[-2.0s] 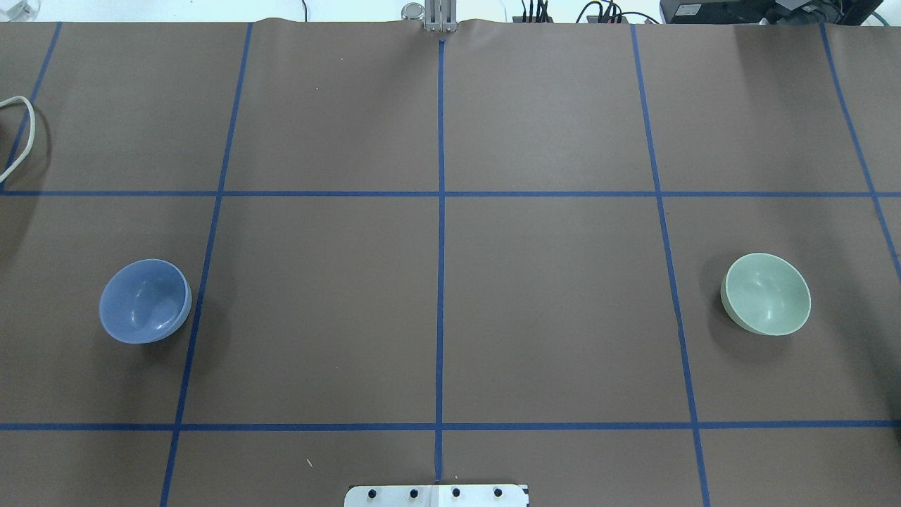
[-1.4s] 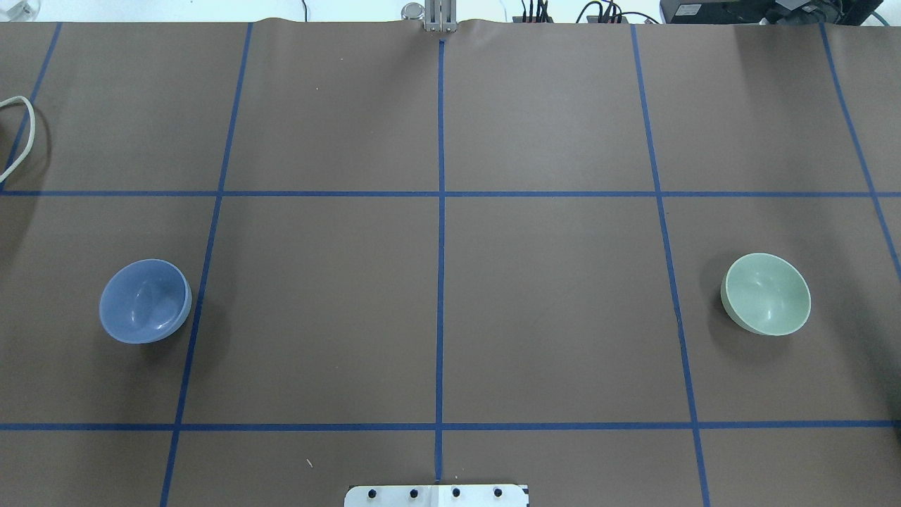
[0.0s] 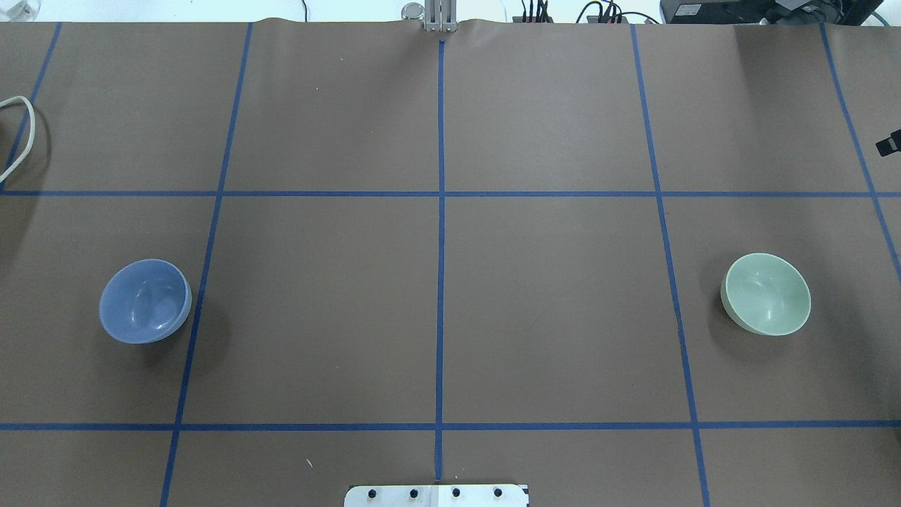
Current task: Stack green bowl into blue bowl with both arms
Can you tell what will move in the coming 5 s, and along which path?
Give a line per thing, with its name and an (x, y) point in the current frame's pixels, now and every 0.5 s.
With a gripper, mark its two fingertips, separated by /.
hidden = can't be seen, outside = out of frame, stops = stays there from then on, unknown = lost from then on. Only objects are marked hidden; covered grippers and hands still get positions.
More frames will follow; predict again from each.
blue bowl: (145, 301) (145, 301) (145, 301) (145, 301) (149, 302) (200, 270) (297, 239) (382, 231) (428, 253) (436, 263) (439, 267)
robot's left gripper: outside outside (8, 208)/(60, 210) (86, 254)/(137, 258) (125, 275)/(150, 279) (157, 266)/(159, 266) (245, 225)/(247, 225) (349, 232)/(351, 232) (387, 254)/(389, 254) (398, 263)/(401, 263) (401, 266)/(409, 266)
robot's right gripper: (881, 149)/outside (859, 143)/outside (835, 153)/(889, 141) (831, 160)/(887, 149) (828, 162)/(884, 150) (824, 164)/(879, 152) (817, 167)/(871, 155) (812, 168)/(866, 155) stops

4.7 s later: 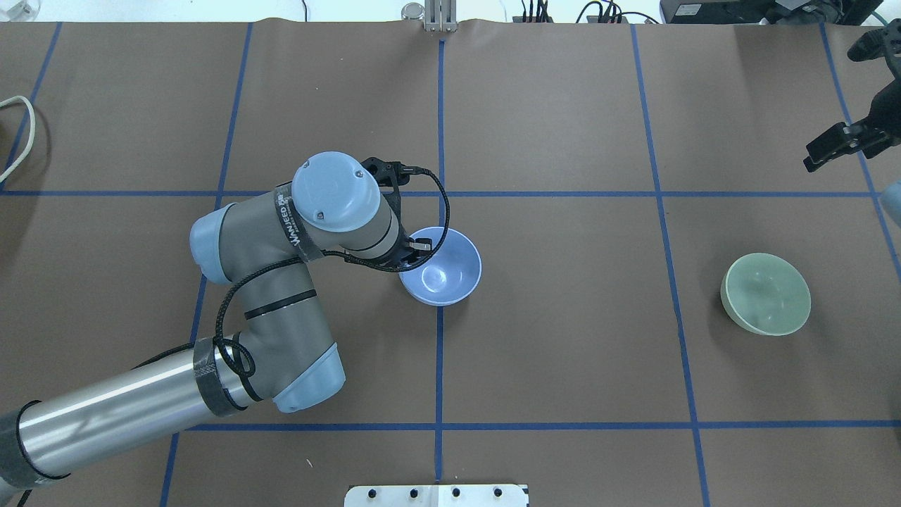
green bowl: (766, 294) (766, 294) (766, 294) (766, 294) (766, 294) (766, 294) (766, 294) (766, 294) (760, 293) (721, 268) (629, 223)
robot's left gripper: (399, 264)/(403, 264) (399, 265)/(417, 265) (364, 243)/(417, 241) (233, 198)/(287, 204) (1, 151)/(52, 168) outside outside outside stops
robot's right gripper: (809, 166)/(863, 153) (808, 165)/(862, 152) (807, 164)/(861, 151) (808, 164)/(862, 151) (819, 174)/(873, 159) (816, 217)/(863, 198) (792, 266)/(833, 246) (789, 283)/(820, 267) (796, 282)/(801, 279) (766, 270)/(768, 270) (675, 214)/(678, 214)

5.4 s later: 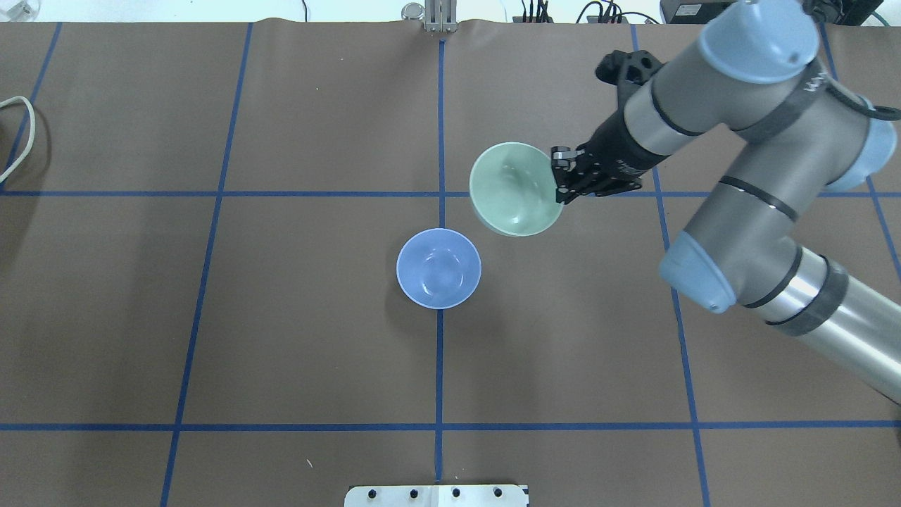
green bowl: (517, 189) (427, 217) (427, 243) (437, 260) stops
robot's right gripper: (556, 198)/(559, 198) (462, 224)/(465, 225) (467, 251)/(470, 252) (478, 266)/(480, 266) (475, 269)/(478, 270) (474, 269)/(476, 269) (480, 220)/(518, 224) (603, 119)/(658, 122) (781, 87)/(836, 83) outside outside

